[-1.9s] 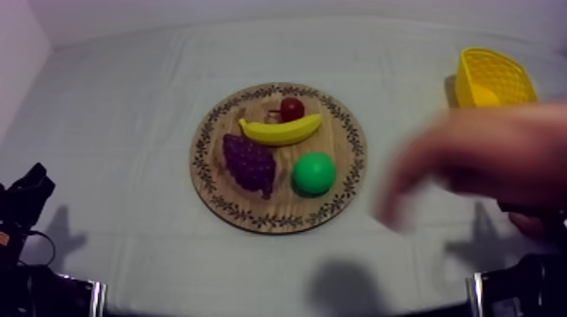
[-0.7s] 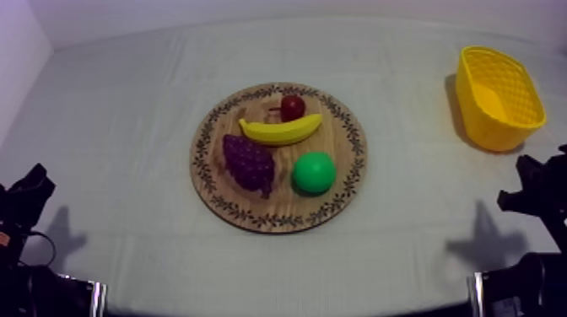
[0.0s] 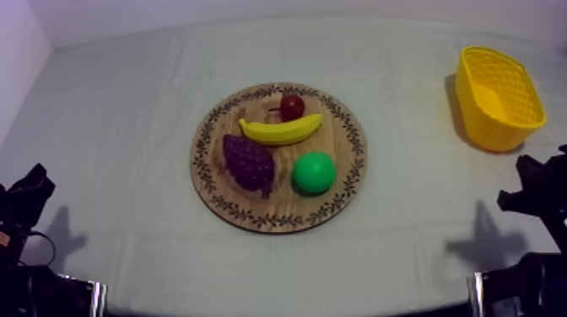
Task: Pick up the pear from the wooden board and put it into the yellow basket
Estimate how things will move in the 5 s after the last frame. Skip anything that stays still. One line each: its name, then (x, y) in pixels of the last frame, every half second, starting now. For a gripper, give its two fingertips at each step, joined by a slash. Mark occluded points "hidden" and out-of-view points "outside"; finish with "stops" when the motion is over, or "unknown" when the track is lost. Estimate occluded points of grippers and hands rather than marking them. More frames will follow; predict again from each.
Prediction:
robot's right gripper: (522, 165)/(522, 165) (522, 165)/(522, 165) (522, 165)/(522, 165) (518, 164)/(519, 163) (528, 150)/(528, 150) (539, 81)/(540, 81) (461, 63)/(469, 58) (397, 139)/(421, 105) (377, 165)/(404, 118) (355, 184)/(377, 134) (340, 190)/(360, 141)

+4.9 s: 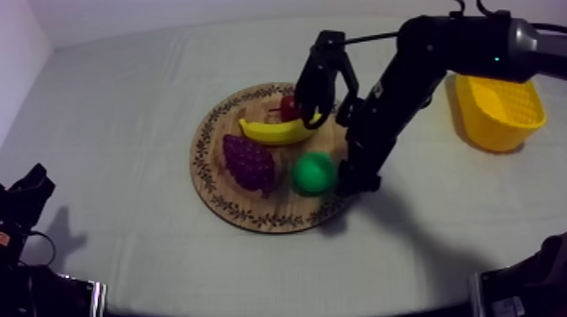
green toy pear: (314, 173) (314, 173) (314, 173) (314, 173) (315, 171) (326, 143) (411, 44) (501, 42) (506, 74) (490, 109) (496, 109)
robot's right gripper: (344, 188)/(365, 139) (322, 188)/(343, 139) (316, 189)/(338, 143) (311, 190)/(333, 146) (313, 185)/(332, 148) (319, 170)/(341, 132) (380, 61)/(418, 39) (485, 37)/(526, 40) (486, 84)/(525, 89) (482, 91)/(526, 97) (480, 89)/(526, 95)

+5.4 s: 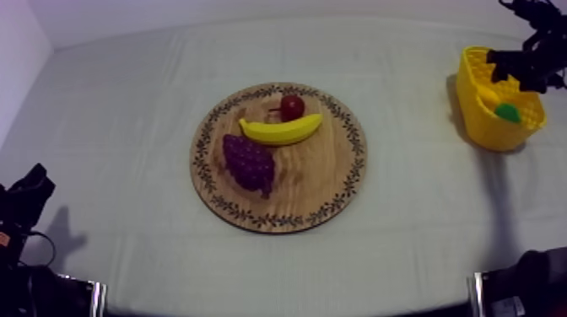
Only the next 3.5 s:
robot's right gripper: (487, 85)/(521, 89) (504, 68)/(518, 69) (517, 61)/(522, 62) (527, 92)/(528, 92) (525, 139)/(526, 139) (522, 165)/(522, 165) stops

